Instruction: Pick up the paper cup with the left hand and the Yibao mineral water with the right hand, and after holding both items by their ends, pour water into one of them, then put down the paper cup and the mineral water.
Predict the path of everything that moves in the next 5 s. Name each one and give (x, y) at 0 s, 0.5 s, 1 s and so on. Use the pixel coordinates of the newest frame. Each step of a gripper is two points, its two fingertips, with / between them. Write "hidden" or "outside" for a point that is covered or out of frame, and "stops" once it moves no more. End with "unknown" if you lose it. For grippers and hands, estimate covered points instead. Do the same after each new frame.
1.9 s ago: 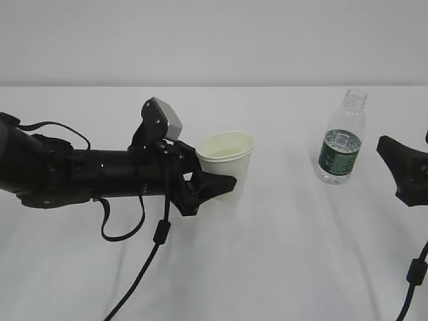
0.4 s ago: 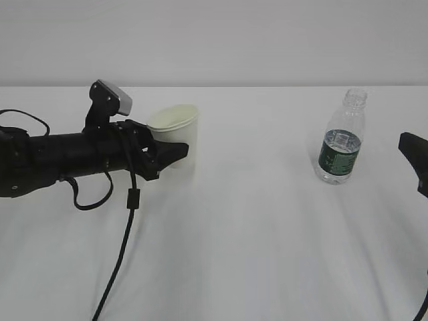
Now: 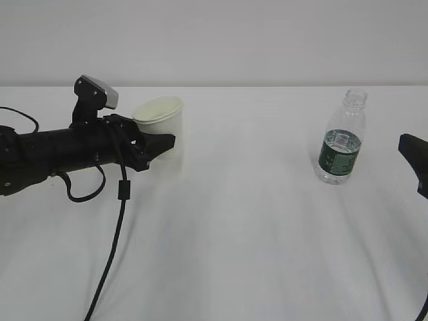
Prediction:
white paper cup: (160, 126) (144, 122) (127, 118) (107, 117) (87, 116) (73, 112) (65, 120) (65, 127) (67, 133) stops
robot's left gripper: (154, 129)/(169, 139) (141, 126)/(157, 135) (119, 121)/(135, 128) (98, 120)/(116, 126) (78, 121)/(96, 126) (63, 119)/(82, 123) (55, 124)/(75, 128) (54, 135)/(74, 138) (56, 138)/(76, 141) (60, 141)/(79, 143) (62, 142)/(81, 145)
robot's right gripper: (404, 145)/outside (404, 147)/outside (403, 150)/outside (403, 152)/outside (403, 154)/outside (403, 154)/outside (403, 158)/outside (403, 162)/outside (403, 164)/outside stops

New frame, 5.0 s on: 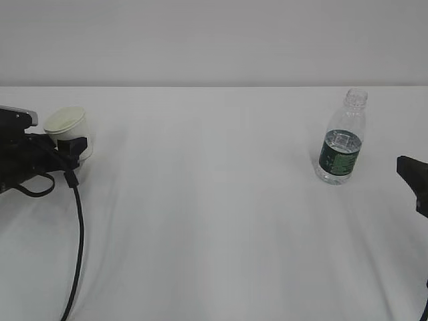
robot's left gripper: (61, 142)/(81, 145) (64, 154)/(87, 159) (59, 148)/(84, 154) (56, 151)/(81, 156) (44, 141)/(71, 148) (43, 143)/(69, 148) (32, 137)/(60, 142) (12, 123)/(43, 129) (3, 101)/(36, 108) outside/(13, 73) outside
robot's right gripper: (402, 166)/outside (402, 168)/outside (402, 168)/outside (402, 168)/outside (402, 169)/outside (402, 168)/outside (402, 169)/outside (402, 168)/outside (403, 164)/outside (422, 145)/outside outside

